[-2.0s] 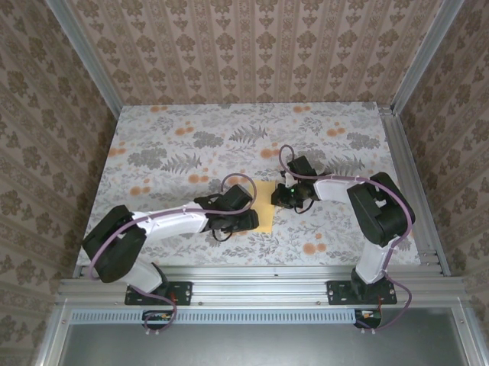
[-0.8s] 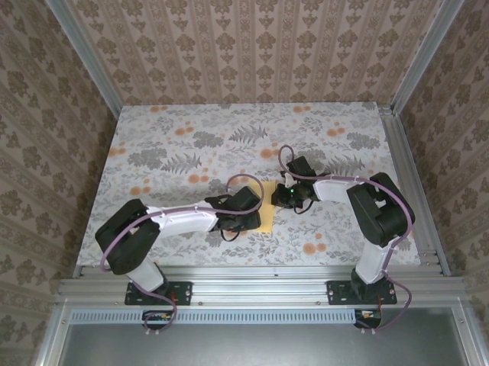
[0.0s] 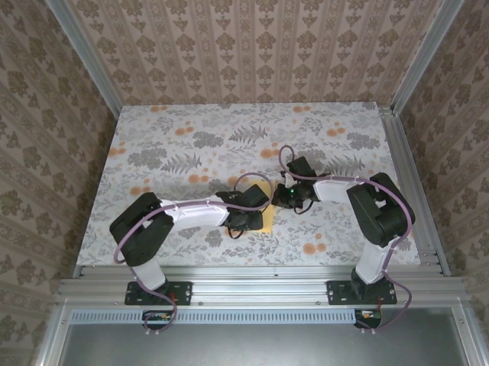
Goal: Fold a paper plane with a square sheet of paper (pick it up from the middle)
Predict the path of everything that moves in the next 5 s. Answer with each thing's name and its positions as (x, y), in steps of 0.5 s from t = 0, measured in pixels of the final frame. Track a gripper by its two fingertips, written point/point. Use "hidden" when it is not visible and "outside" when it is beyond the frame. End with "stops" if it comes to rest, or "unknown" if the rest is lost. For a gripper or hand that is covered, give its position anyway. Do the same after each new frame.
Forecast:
robot's left gripper: (244, 224)/(256, 223) (246, 224)/(257, 223) (248, 224)/(259, 223) (248, 221)/(259, 220) (242, 229)/(253, 228) (242, 230)/(253, 229) (245, 226)/(256, 225) (247, 219)/(258, 218) (249, 217)/(255, 216) (252, 217)/(253, 217) (253, 214)/(254, 214)
robot's right gripper: (272, 204)/(273, 205) (269, 202)/(273, 204) (273, 206)/(276, 207) (268, 213)/(270, 213) (268, 217)/(270, 217) (268, 216)/(269, 217) (267, 216)/(269, 217) (267, 216)/(269, 217) (267, 216)/(269, 217) (267, 216)/(269, 217) (269, 203)/(272, 204)

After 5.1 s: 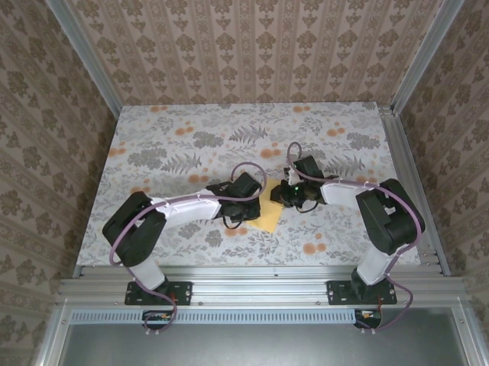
yellow paper sheet: (266, 204) (268, 204) (269, 204) (269, 204) (269, 203) (269, 203) (271, 202) (274, 200) (276, 199) stops
robot's left gripper: (253, 214)/(254, 214) (254, 213)/(256, 212) (261, 210)/(263, 210) (266, 207)/(267, 207) (268, 206)/(270, 206) (268, 207)/(270, 206) (264, 207)/(273, 205) (267, 205)/(276, 203) (268, 203)/(278, 201) (271, 201)/(276, 199) (273, 200)/(274, 200)
robot's right gripper: (269, 200)/(272, 201) (275, 203)/(278, 204) (275, 203)/(277, 204) (275, 203)/(277, 204) (274, 203)/(276, 204) (274, 204)/(276, 204) (276, 203)/(278, 204) (279, 203)/(281, 204) (279, 201)/(283, 204) stops

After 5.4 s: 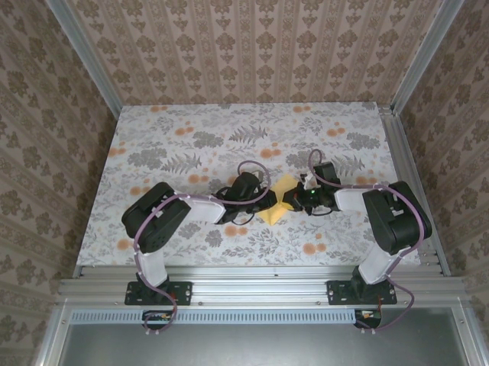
robot's left gripper: (273, 200)/(275, 199) (263, 208)/(266, 207) (260, 209)/(264, 209) (261, 210)/(265, 210) (262, 210)/(265, 210) (263, 210)/(266, 210) stops

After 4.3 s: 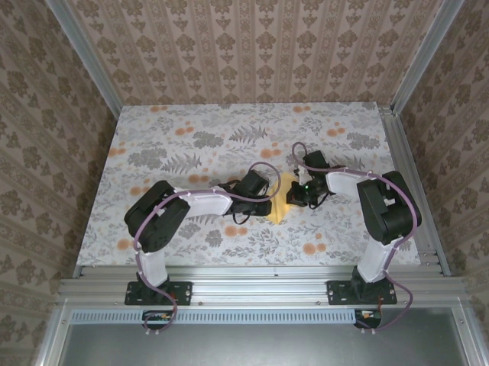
robot's left gripper: (264, 210)/(268, 210) (265, 210)/(269, 210) (272, 198)/(276, 199) (277, 203)/(281, 203) (275, 203)/(278, 203) (273, 205)/(277, 205) (273, 205)/(277, 205) (273, 205)/(276, 205) (273, 205)/(276, 205) (273, 205)/(276, 205) (271, 201)/(275, 201)

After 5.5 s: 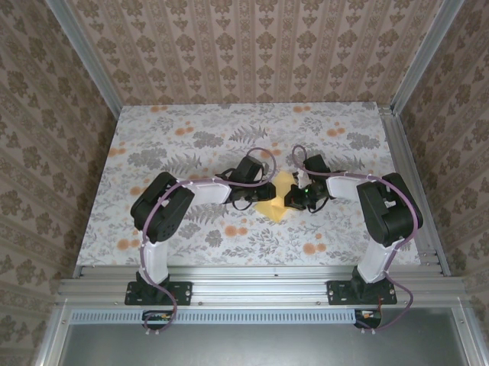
robot's right gripper: (284, 207)/(285, 207) (284, 207)/(285, 207) (284, 207)/(285, 207) (284, 207)/(285, 207) (285, 206)/(286, 206) (280, 200)/(281, 201) (279, 201)/(283, 204) (274, 206)/(279, 210) (277, 210)/(278, 210) stops

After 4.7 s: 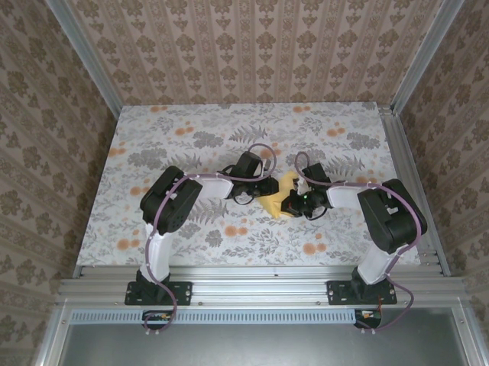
robot's left gripper: (274, 191)/(277, 191) (274, 191)/(278, 190) (272, 191)/(277, 190) (275, 195)/(279, 194) (277, 201)/(281, 200) (274, 204)/(279, 203) (274, 204)/(278, 204) (274, 205)/(279, 204) (275, 205)/(279, 204) (276, 206)/(280, 205) (277, 213)/(282, 214)
robot's right gripper: (280, 211)/(281, 212) (281, 211)/(282, 212) (281, 212)/(282, 212) (281, 212)/(282, 212) (281, 212)/(282, 212) (280, 212)/(282, 213) (282, 208)/(286, 210) (282, 200)/(283, 201) (282, 207)/(283, 207) stops

